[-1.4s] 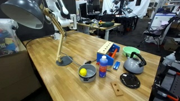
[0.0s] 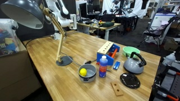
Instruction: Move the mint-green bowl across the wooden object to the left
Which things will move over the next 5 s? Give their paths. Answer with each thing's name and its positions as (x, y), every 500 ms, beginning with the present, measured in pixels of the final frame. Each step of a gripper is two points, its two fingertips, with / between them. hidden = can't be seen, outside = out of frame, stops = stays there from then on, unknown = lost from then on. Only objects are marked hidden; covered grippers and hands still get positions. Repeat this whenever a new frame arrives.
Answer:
gripper: (142, 9)/(132, 8) (152, 15)/(139, 16) (152, 15)/(139, 16) (141, 24)/(129, 25) (135, 29)/(125, 31) (134, 29)/(124, 31) (137, 32)/(127, 34) (140, 35)/(130, 37) (137, 33)/(127, 34) (132, 35)/(123, 36) (130, 40)/(120, 41)

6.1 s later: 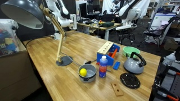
mint-green bowl: (131, 52) (131, 52) (131, 52) (131, 52) (131, 52) (129, 51) (128, 47) (125, 43) (122, 39) (121, 39) (111, 35)
gripper: (131, 45)/(122, 45) (131, 47)/(122, 48) (130, 47)/(122, 48) (128, 51)/(121, 50) (126, 51)/(121, 50) (124, 51)/(123, 51) (123, 47)/(123, 47) (119, 42)/(119, 42) (117, 39)/(117, 39) (116, 39)/(116, 39) (106, 33)/(106, 33)

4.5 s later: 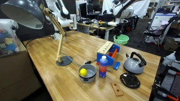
mint-green bowl: (121, 40) (111, 35) (103, 35) (99, 38) (97, 41) (97, 44) (96, 47) (96, 49) stops
gripper: (117, 39)/(116, 39) (106, 34)/(106, 34) (98, 34)/(98, 34) (93, 37)/(93, 37) (91, 41)/(90, 41) (91, 45)/(90, 44) (91, 47)/(91, 47) (92, 47)/(89, 47) (94, 46)/(88, 45) (97, 40)/(89, 39) (106, 35)/(99, 33)

